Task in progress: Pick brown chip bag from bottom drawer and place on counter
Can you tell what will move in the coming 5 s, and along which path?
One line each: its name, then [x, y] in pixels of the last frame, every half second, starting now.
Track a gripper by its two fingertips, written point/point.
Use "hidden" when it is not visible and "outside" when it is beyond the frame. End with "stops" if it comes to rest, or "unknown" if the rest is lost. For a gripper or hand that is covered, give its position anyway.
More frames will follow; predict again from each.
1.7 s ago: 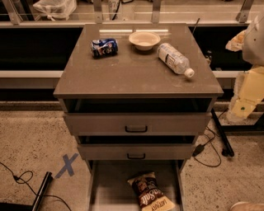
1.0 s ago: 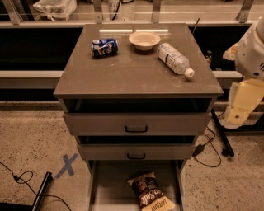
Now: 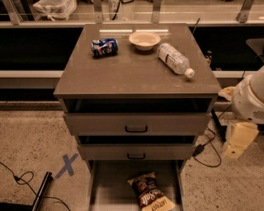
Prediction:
robot gripper: [230, 159]/[225, 153] [200, 177]/[196, 171] [177, 186]/[173, 181] [174, 185]/[171, 180] [171, 195]/[168, 190] [168, 204]/[165, 199] [166, 200]/[164, 196] [165, 198]/[162, 193] [162, 204]/[160, 198] [161, 206]/[158, 201] [159, 209]/[157, 204]

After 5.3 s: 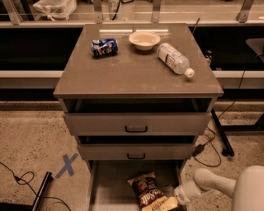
brown chip bag: [150, 194] [149, 194] [148, 194] [153, 193] [157, 193] [162, 190] [167, 182] [172, 171] [175, 162] [174, 159] [171, 150]
robot gripper: [158, 209]/[156, 206] [156, 209]/[153, 205] [153, 209]/[151, 204] [157, 207]/[155, 201] [161, 203]/[160, 198] [165, 198]/[165, 194] [172, 190]/[171, 187] [177, 178]/[177, 174] [181, 167]/[181, 162] [181, 164]/[181, 160] [181, 157]/[181, 153]

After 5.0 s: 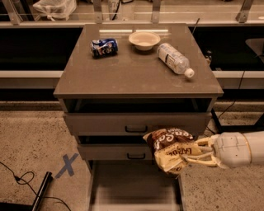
brown chip bag: [171, 150] [165, 136] [157, 120] [150, 96] [144, 71] [136, 62] [128, 56] [128, 56] [132, 56] [128, 57] [127, 52]
robot gripper: [181, 157]/[181, 153] [180, 145]/[179, 140] [174, 129]/[173, 123] [166, 101]/[165, 95] [158, 74]/[157, 68] [146, 64]/[145, 59] [137, 57]/[136, 52] [134, 57]/[134, 52] [137, 59]/[137, 54] [134, 64]/[135, 48] [144, 82]/[141, 36]

